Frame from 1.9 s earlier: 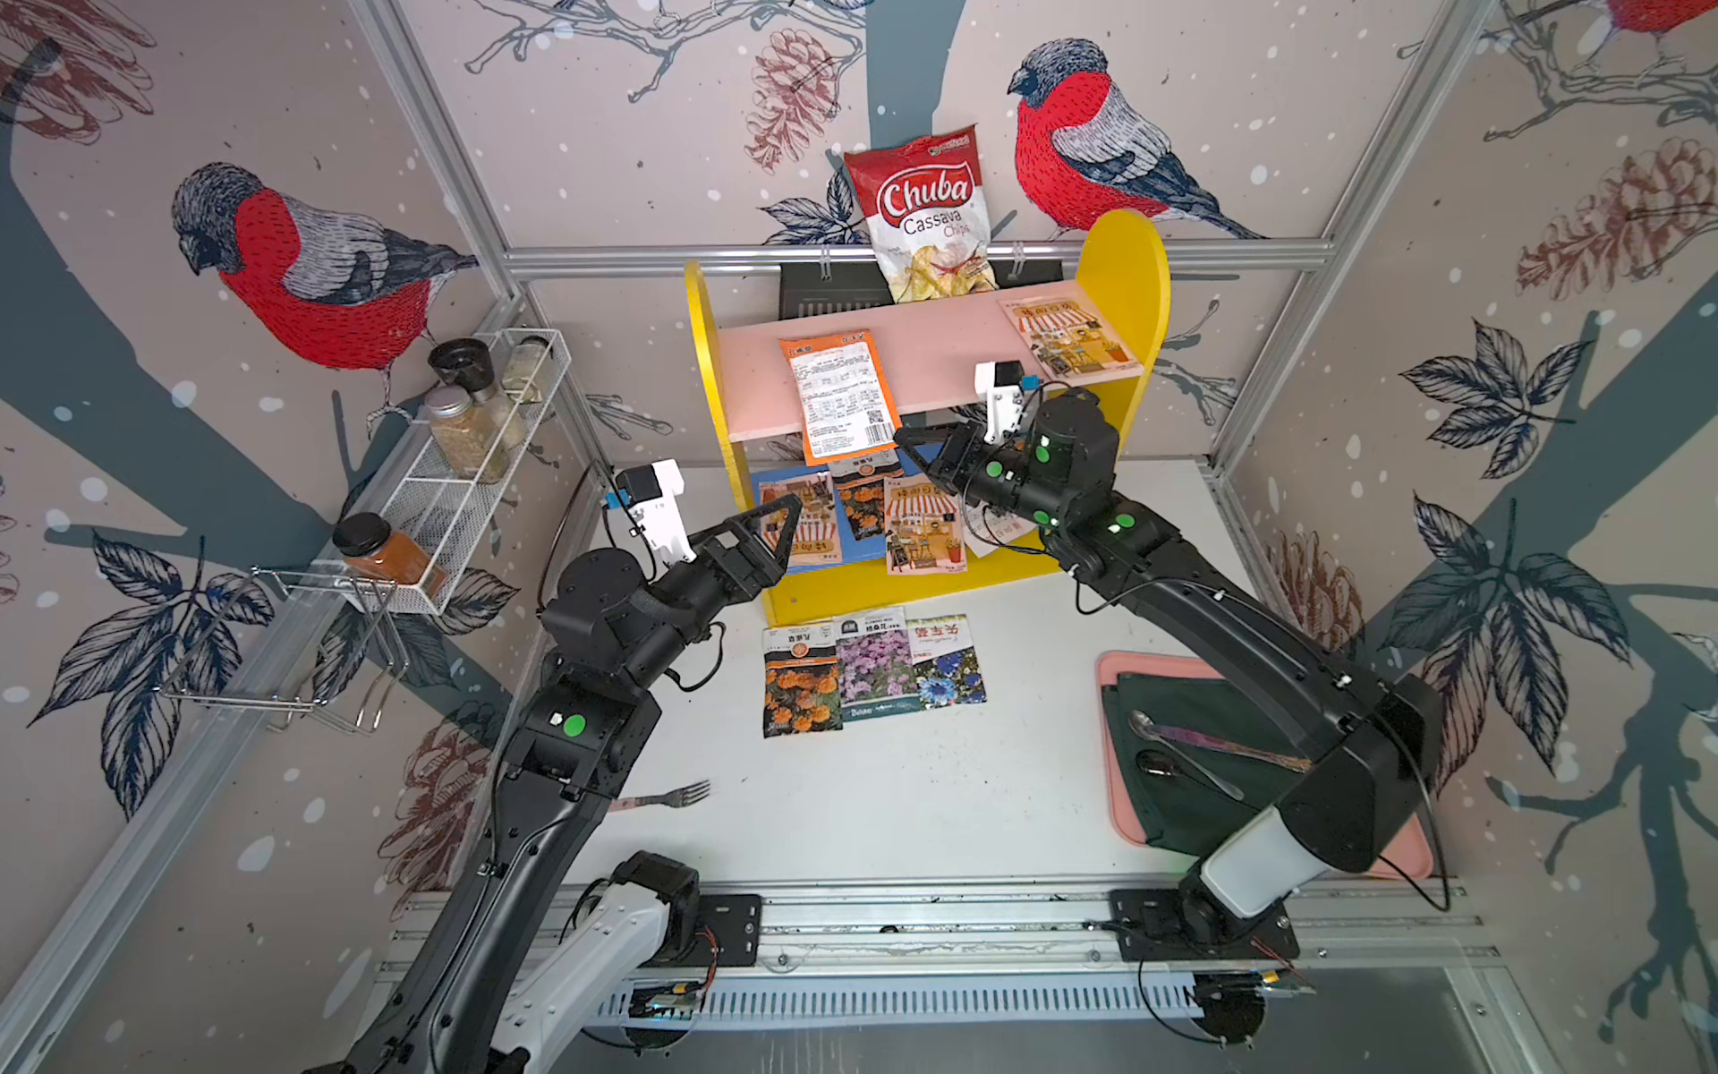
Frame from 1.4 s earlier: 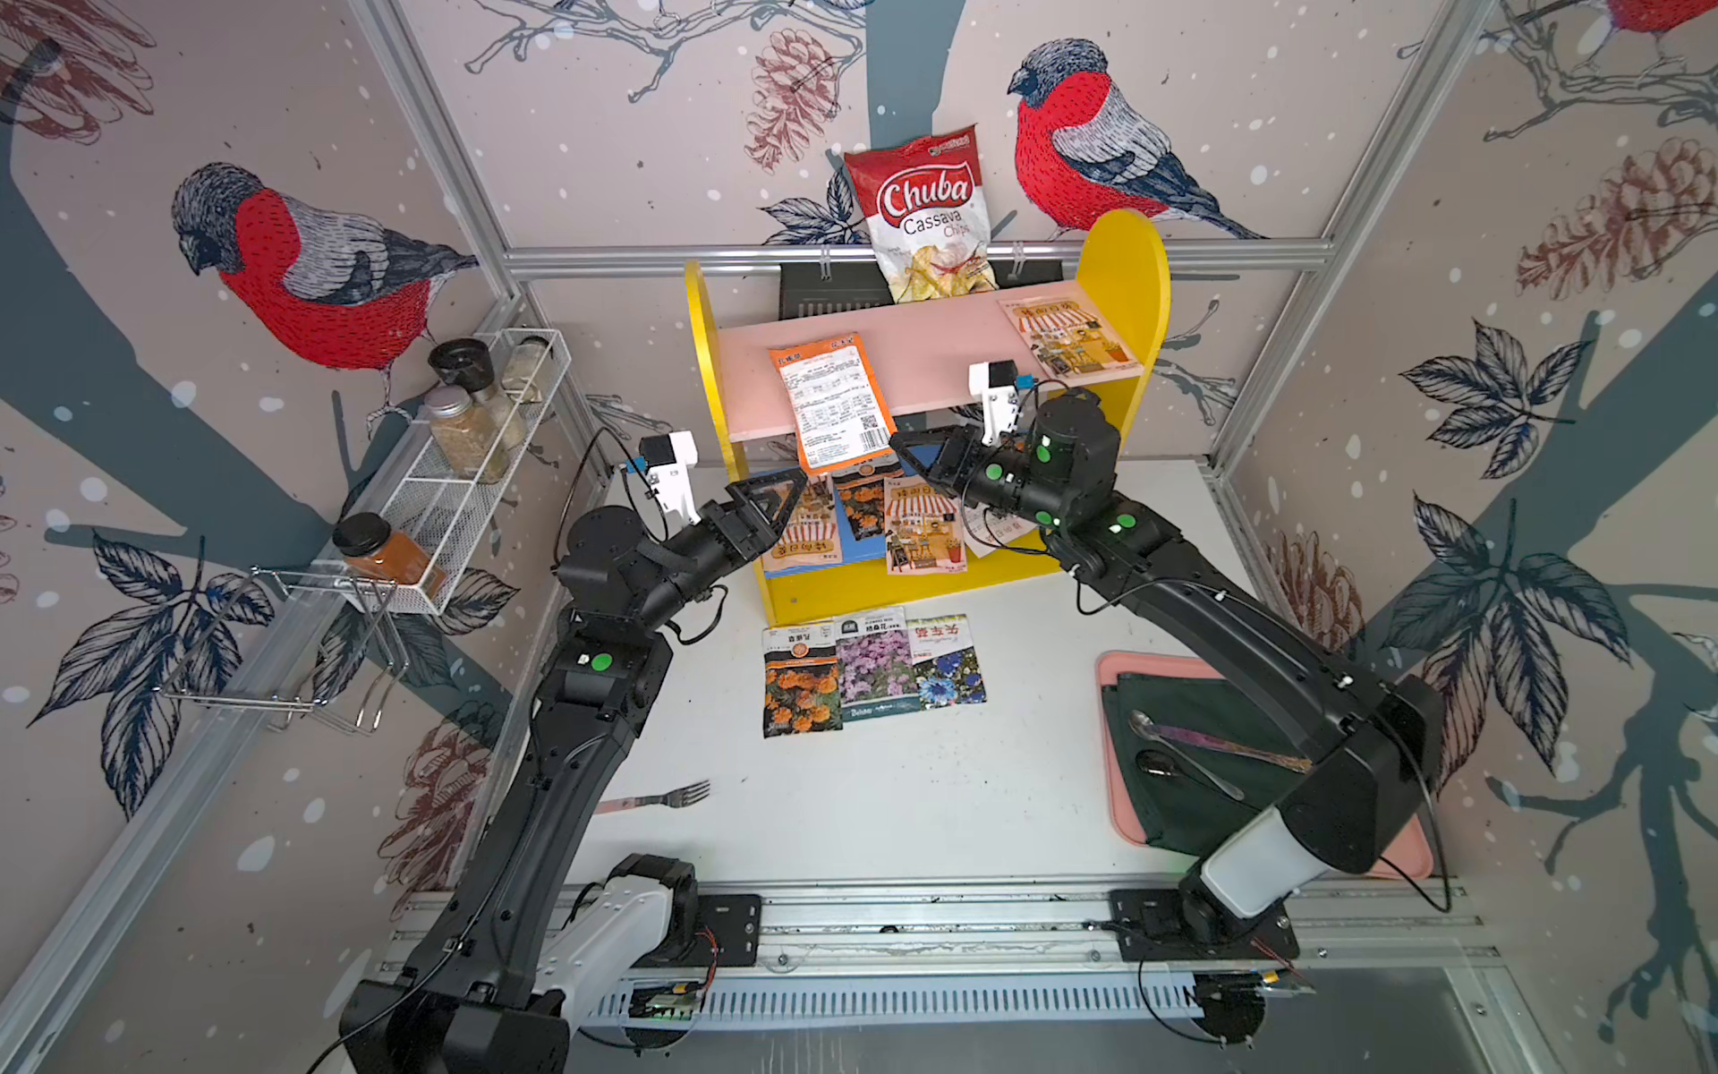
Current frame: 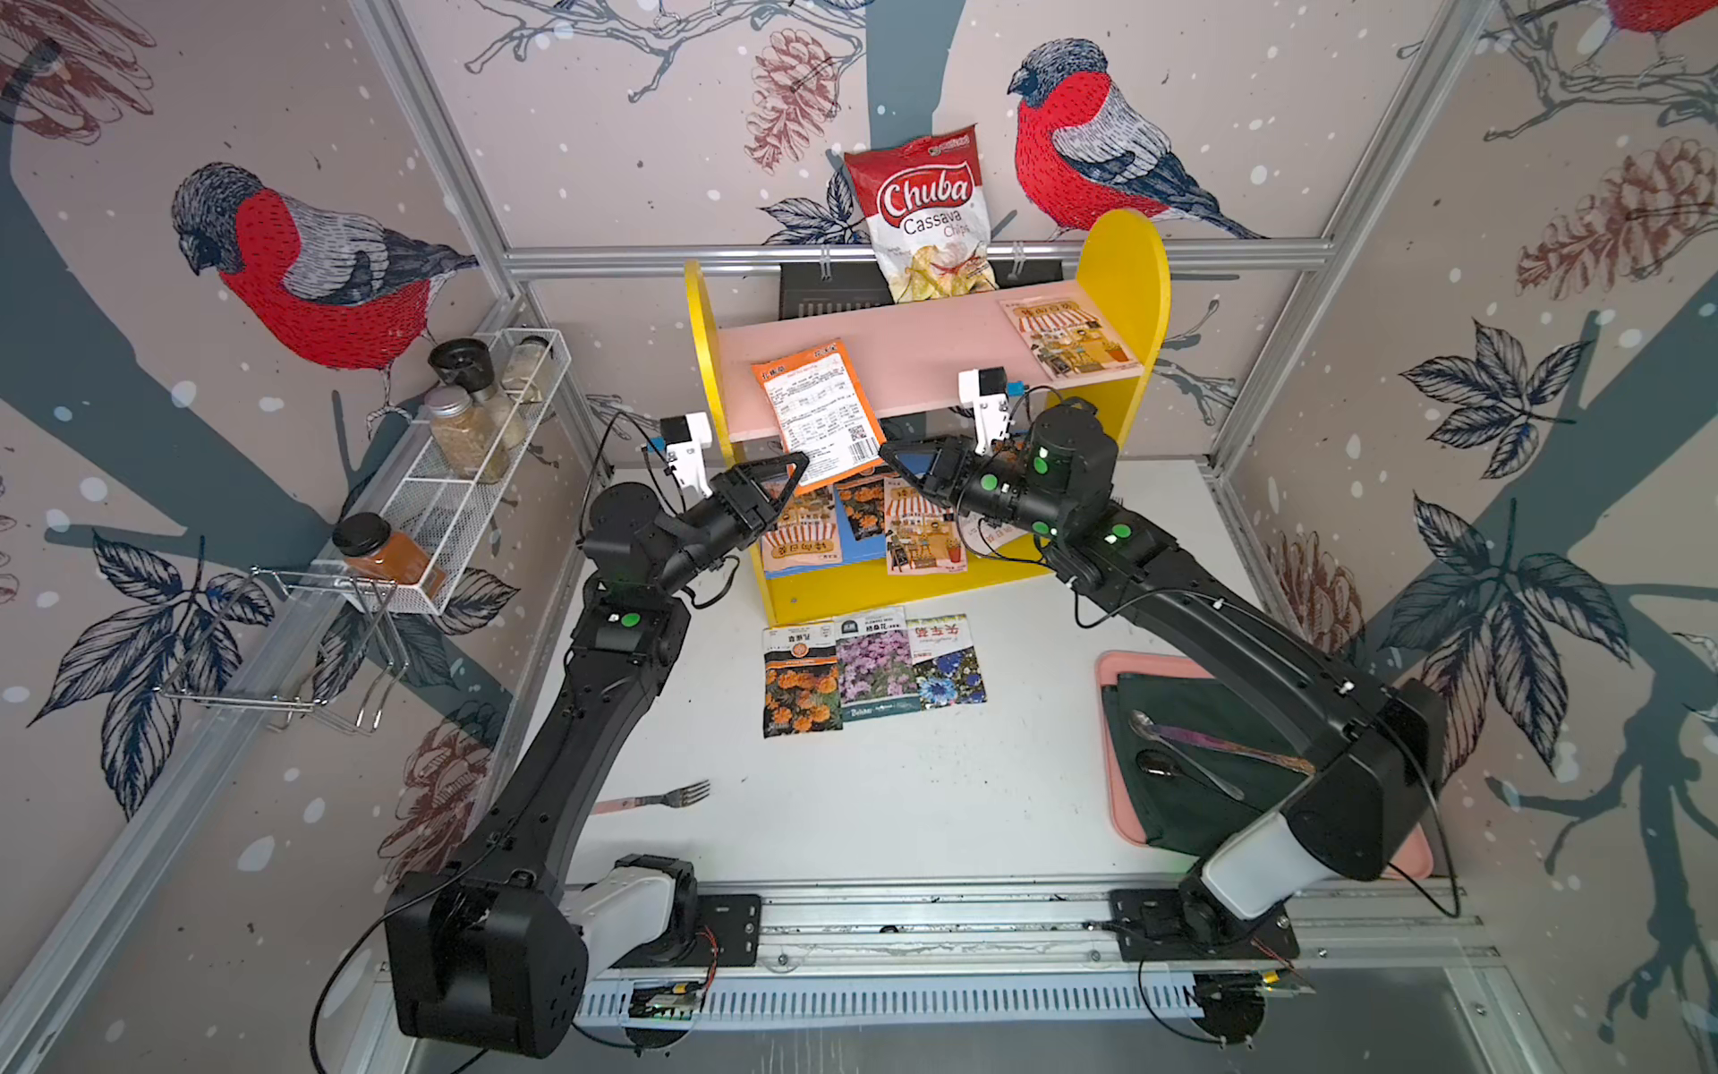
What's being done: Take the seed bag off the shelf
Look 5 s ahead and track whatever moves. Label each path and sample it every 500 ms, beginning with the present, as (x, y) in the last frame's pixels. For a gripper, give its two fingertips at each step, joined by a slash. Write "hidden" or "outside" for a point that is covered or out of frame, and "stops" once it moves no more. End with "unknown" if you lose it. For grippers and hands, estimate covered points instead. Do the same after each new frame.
orange-bordered white seed bag: (821, 413) (813, 411) (811, 413) (811, 426) (875, 516) (930, 591) (963, 615) (1003, 637) (1014, 646) stops
robot's left gripper: (798, 467)/(804, 458) (802, 461)/(803, 460) (800, 458)/(801, 457) (795, 469)/(796, 469) (854, 563)/(855, 563) (911, 638)/(912, 638) (940, 649)/(942, 649) (988, 672)/(989, 671) (1003, 669)/(1004, 668) stops
robot's right gripper: (881, 449)/(882, 451) (877, 449)/(878, 451) (872, 449)/(887, 462) (897, 468)/(923, 482) (995, 534)/(1038, 527) (1053, 581)/(1106, 570) (1060, 605)/(1115, 595) (1066, 610)/(1121, 601) stops

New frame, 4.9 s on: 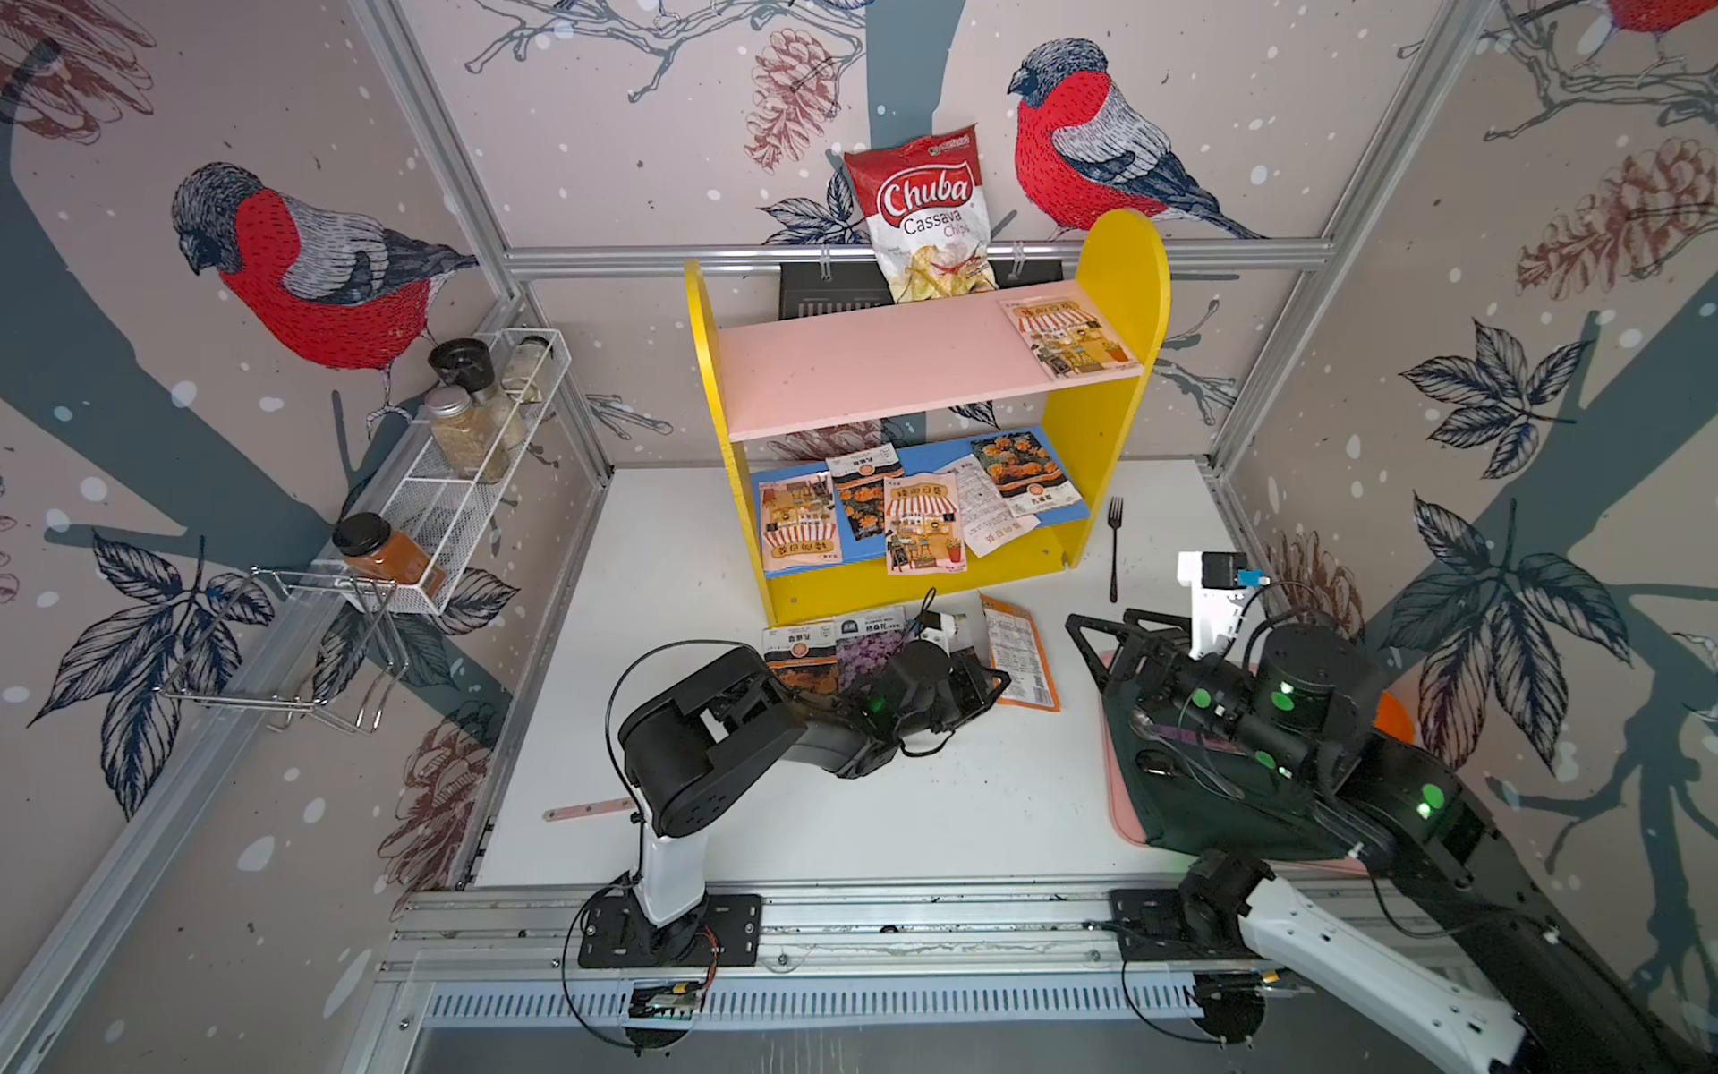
robot's left gripper: (1009, 680)/(1010, 679) (1008, 681)/(1009, 680) (998, 685)/(1009, 679) (973, 691)/(1015, 670) (980, 679)/(1034, 662) (961, 672)/(1021, 663) (946, 626)/(1010, 634) (912, 612)/(975, 633) (886, 610)/(949, 633) stops
robot's right gripper: (1069, 620)/(1123, 614) (1069, 620)/(1123, 615) (1069, 620)/(1124, 615) (1069, 623)/(1124, 617) (1073, 622)/(1128, 618) (1080, 610)/(1138, 608) (1081, 517)/(1155, 523) (1060, 394)/(1140, 396) (1050, 344)/(1122, 347) (1045, 342)/(1114, 346) (1028, 348)/(1099, 350)

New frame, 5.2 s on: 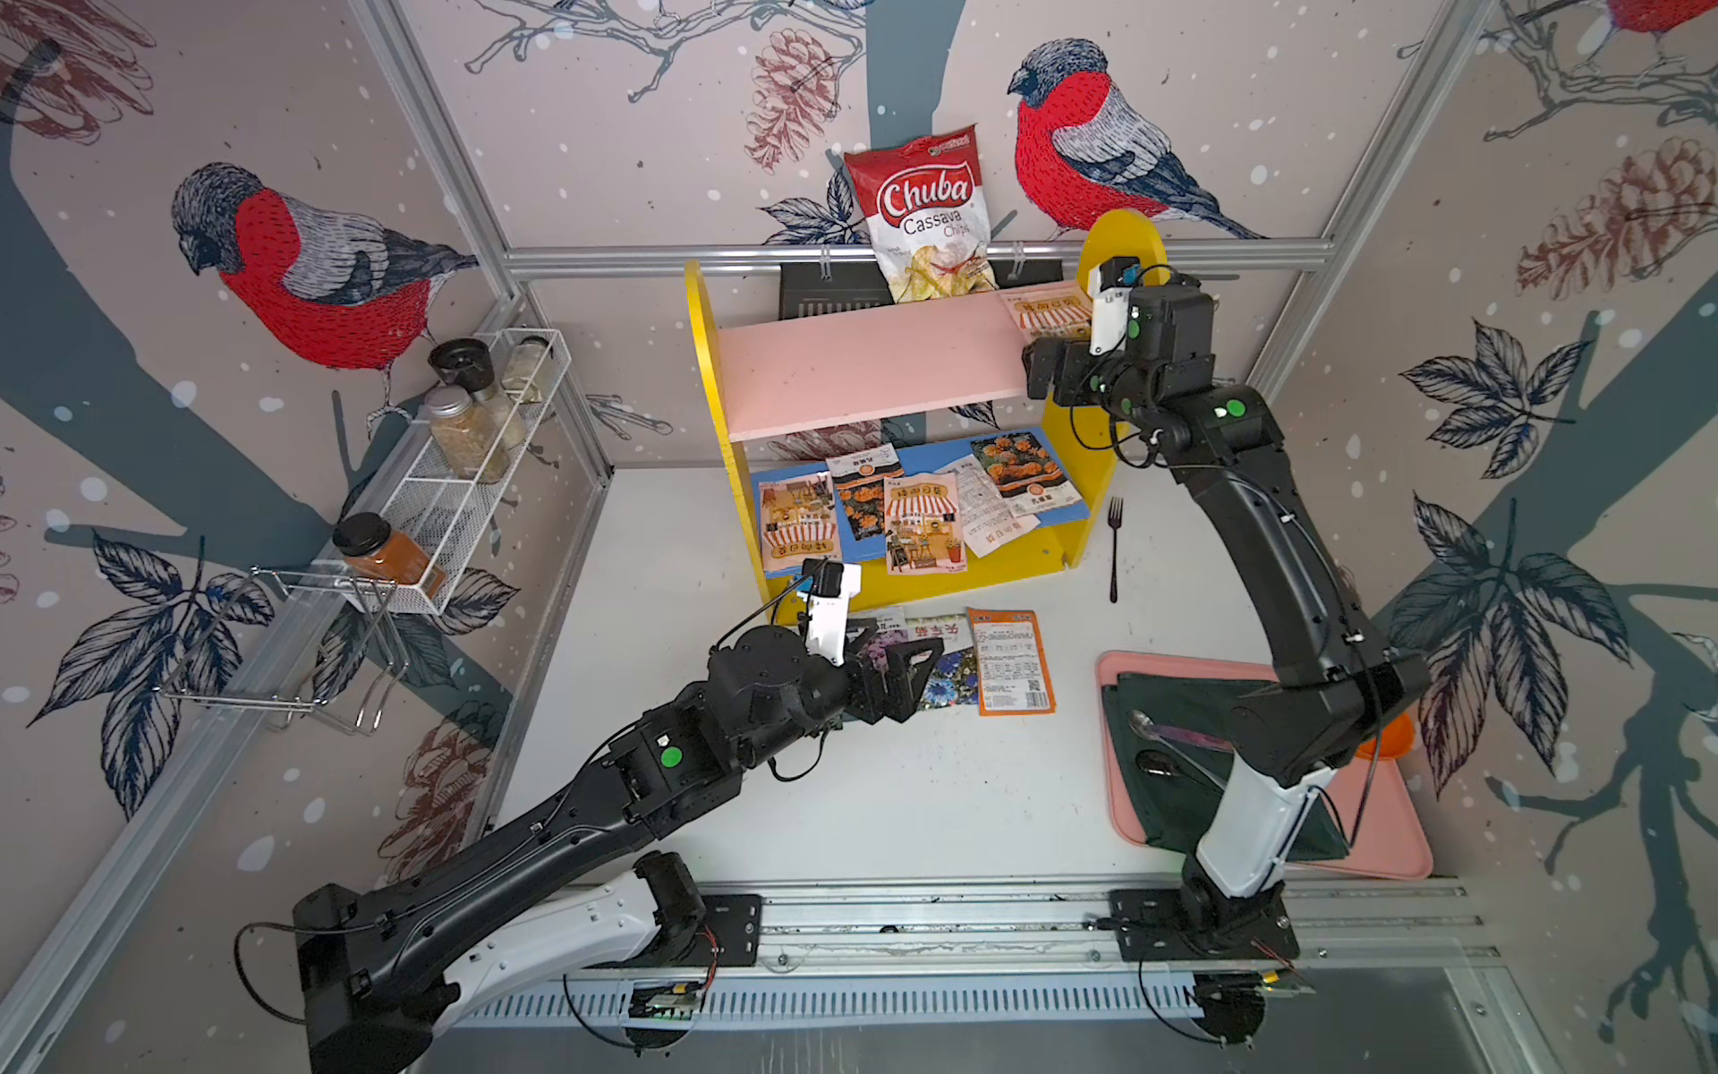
seed bag with striped awning picture: (1066, 336) (1057, 346) (1048, 356) (1044, 361) (1044, 362) (1044, 362) (1044, 362) (1044, 361) (1042, 354) (1047, 350) (1026, 399)
robot's left gripper: (877, 623)/(940, 644) (875, 626)/(937, 646) (874, 627)/(936, 647) (873, 627)/(935, 646) (857, 624)/(917, 659) (775, 629)/(829, 677) (740, 643)/(790, 696) (752, 646)/(804, 697) (753, 646)/(806, 697) (761, 637)/(816, 680) (835, 595)/(892, 630)
robot's right gripper: (1022, 354)/(1095, 352) (994, 374)/(1067, 368) (980, 393)/(1055, 387) (1014, 363)/(1091, 363) (1107, 402)/(1155, 426) (1096, 398)/(1112, 426) (1074, 381)/(1082, 406) (1070, 378)/(1074, 393) (1069, 379)/(1071, 384) (1073, 378)/(1074, 380) (1074, 426)/(1075, 427)

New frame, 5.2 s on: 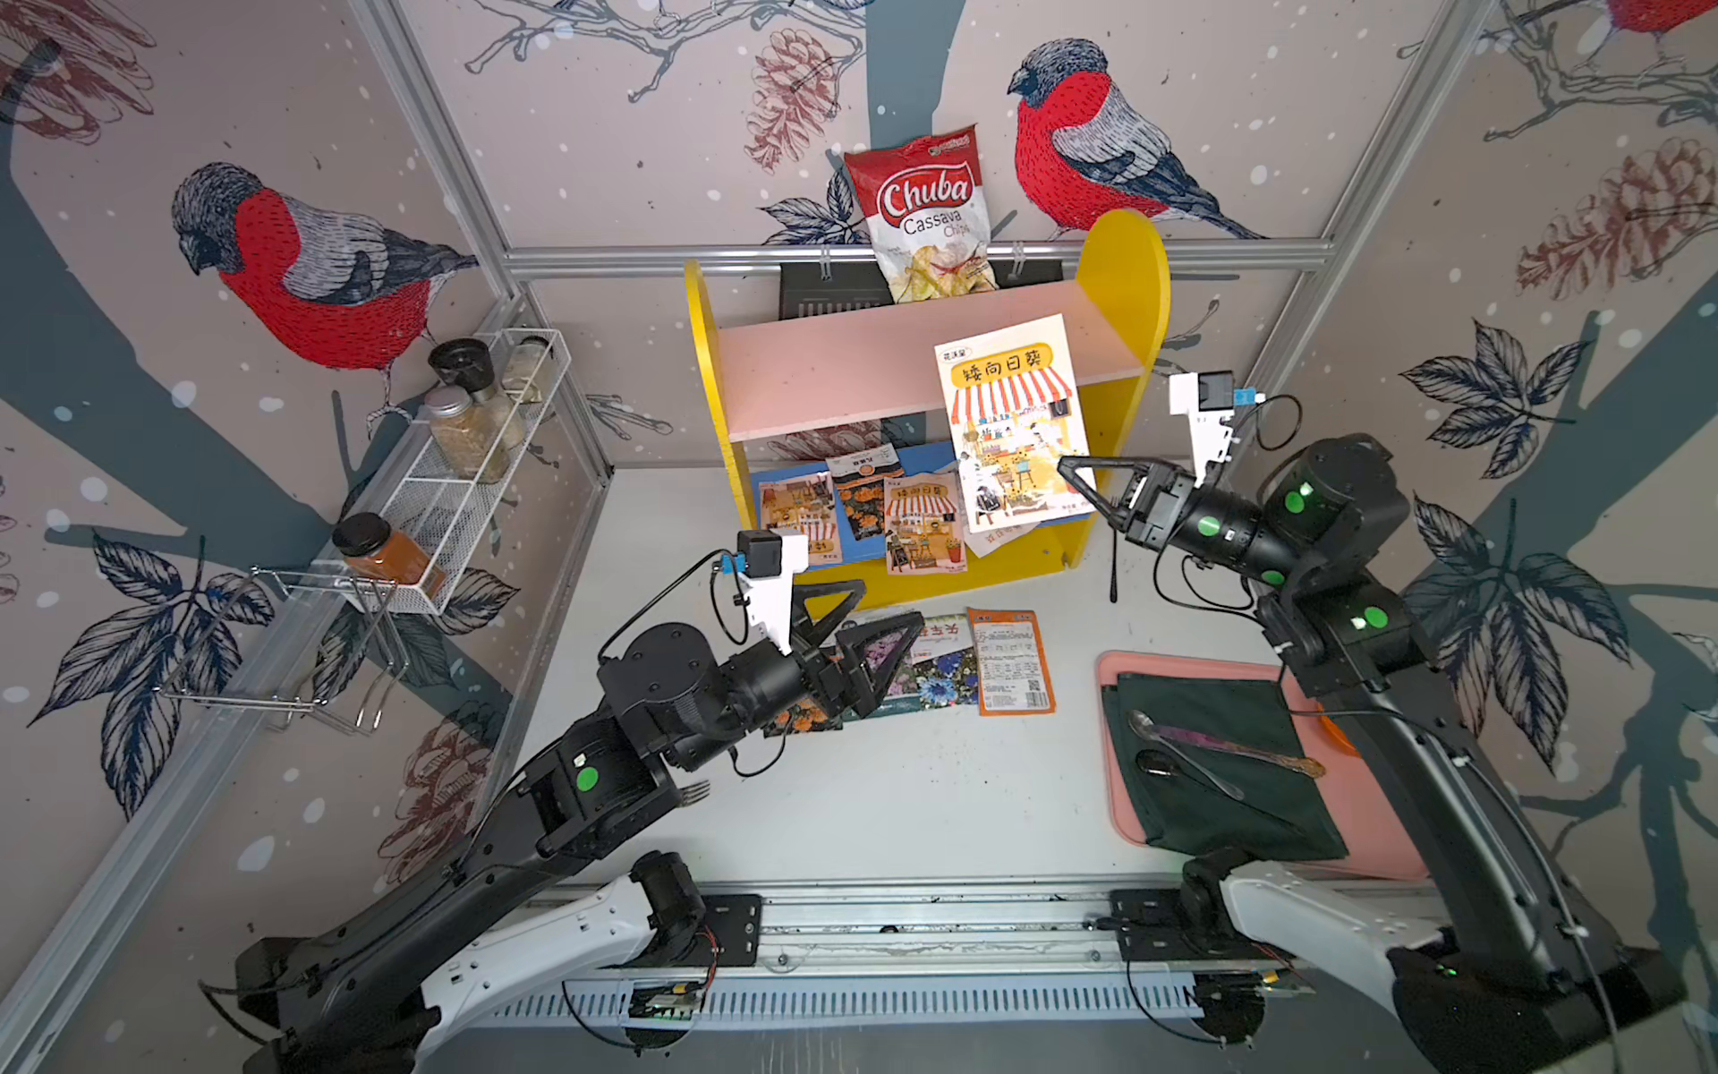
seed bag with striped awning picture: (1015, 424) (991, 489) (970, 534) (963, 533) (964, 530) (986, 565) (1029, 624) (1046, 643) (1055, 650) stops
robot's left gripper: (864, 585)/(918, 618) (894, 546)/(927, 570) (926, 544)/(944, 560) (933, 556)/(934, 557) (937, 552)/(938, 553) (959, 583)/(960, 584) (1008, 639)/(1009, 640) (1027, 654)/(1029, 653) (1041, 654)/(1043, 653) stops
robot's right gripper: (1062, 462)/(1063, 461) (1048, 542)/(1048, 541) (1020, 571)/(1020, 570) (1018, 566)/(1018, 564) (1016, 572)/(1023, 553) (1060, 560)/(1108, 548) (1071, 579)/(1130, 573) (1074, 587)/(1135, 583) stops

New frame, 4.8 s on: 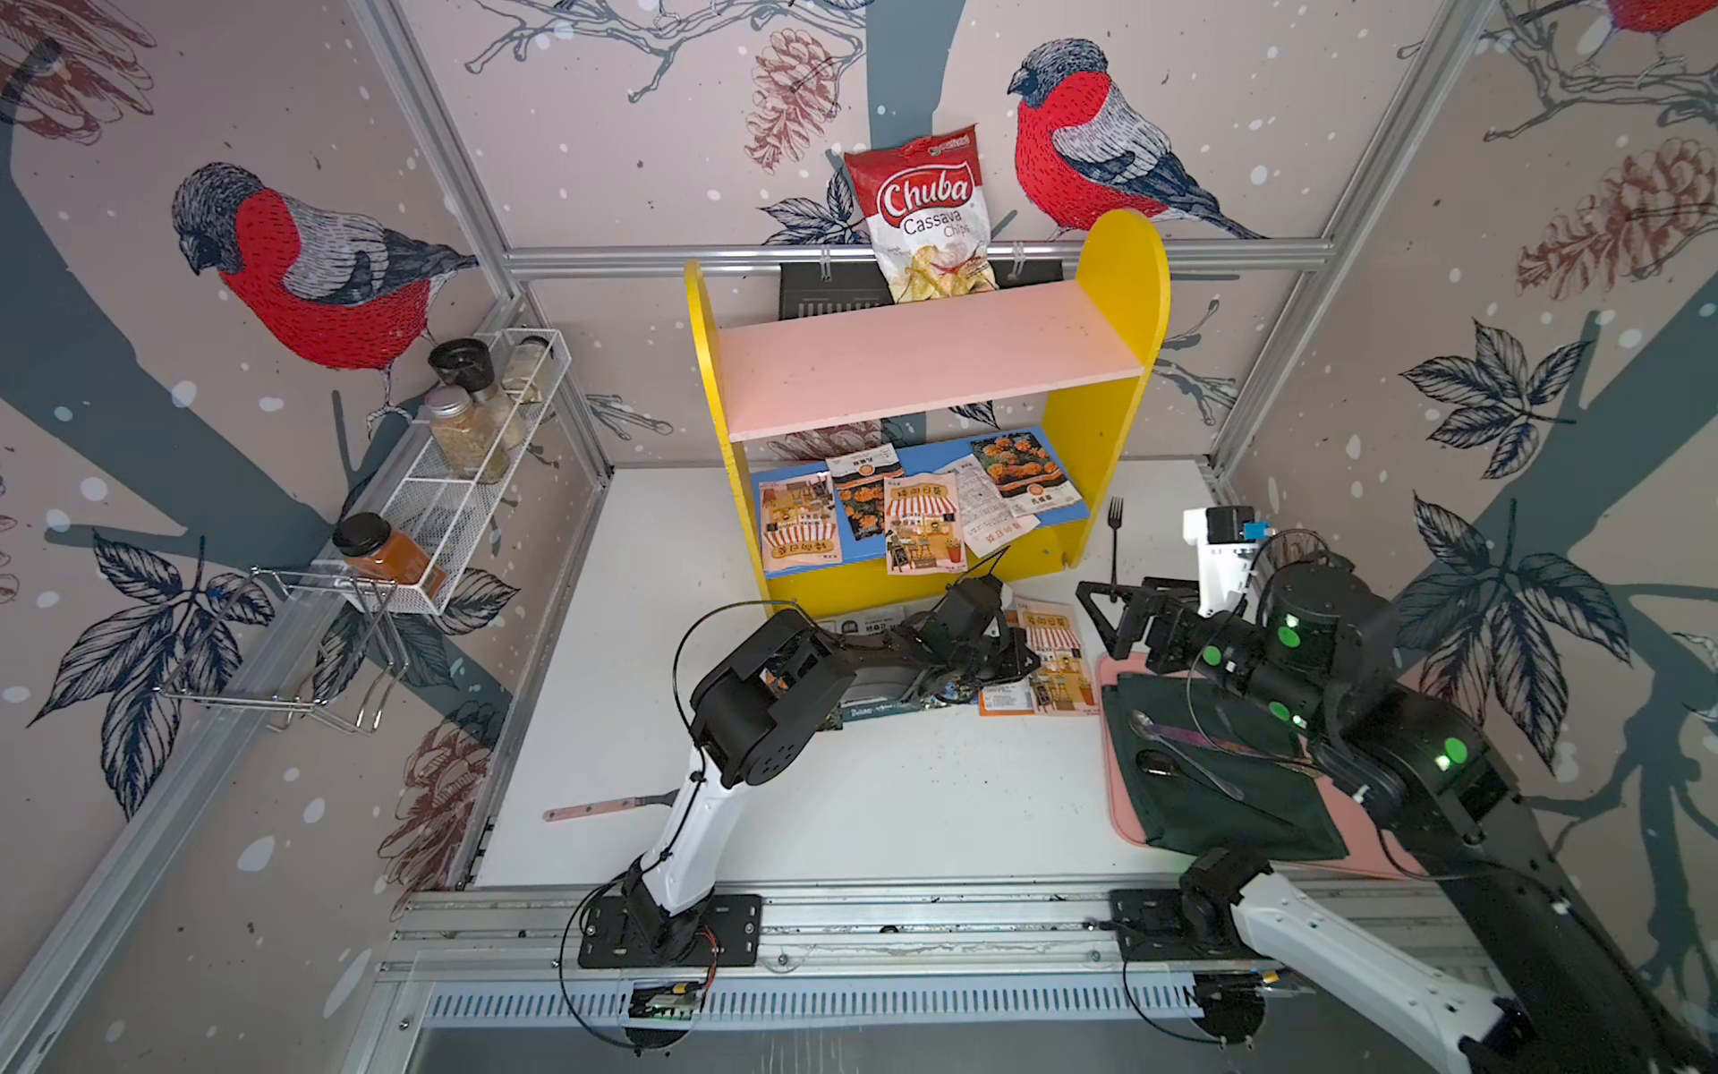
robot's left gripper: (1039, 662)/(1041, 662) (1032, 662)/(1051, 659) (1001, 657)/(1059, 655) (988, 622)/(1049, 628) (888, 615)/(947, 623) (823, 636)/(883, 650) (788, 654)/(849, 668) (781, 657)/(843, 670) (780, 660)/(842, 673) (773, 662)/(835, 675) (761, 661)/(825, 673)
robot's right gripper: (1080, 588)/(1142, 584) (1078, 591)/(1140, 586) (1081, 593)/(1142, 589) (1085, 595)/(1146, 592) (1056, 588)/(1112, 596) (1003, 586)/(1038, 603) (969, 572)/(991, 589) (952, 562)/(967, 577) (945, 551)/(955, 563) (945, 548)/(946, 550) (938, 541)/(940, 543)

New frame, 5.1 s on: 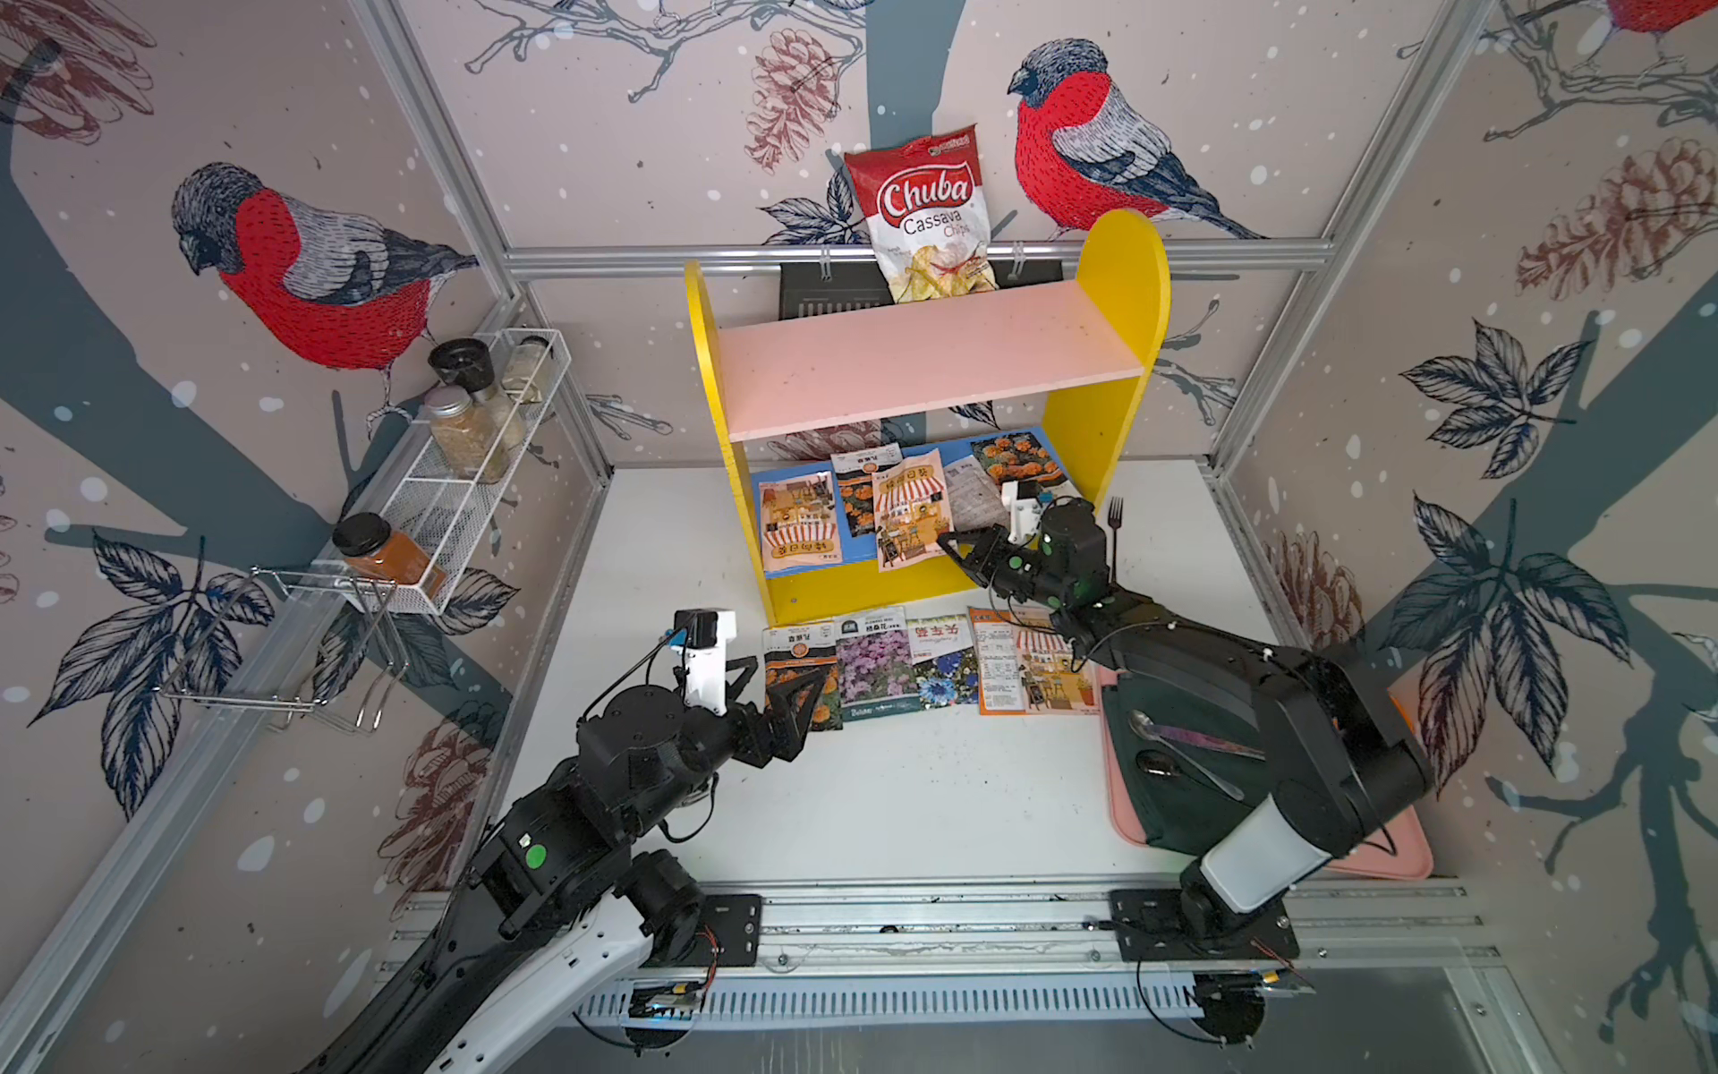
seed bag with striped awning picture: (913, 510) (899, 546) (872, 604) (840, 667) (809, 731) (803, 758) (798, 771) (797, 787) (811, 789) stops
robot's left gripper: (758, 660)/(822, 675) (767, 675)/(825, 701) (763, 683)/(819, 713) (762, 686)/(818, 715) (763, 691)/(818, 719) (763, 696)/(817, 723) stops
robot's right gripper: (939, 539)/(940, 541) (935, 575)/(937, 576) (893, 676)/(896, 676) (839, 769)/(842, 770) (832, 784)/(834, 785) (824, 798)/(827, 798) (823, 811)/(827, 812) (817, 813)/(842, 819) (818, 798)/(870, 811) (807, 798)/(872, 807) (792, 804)/(863, 801)

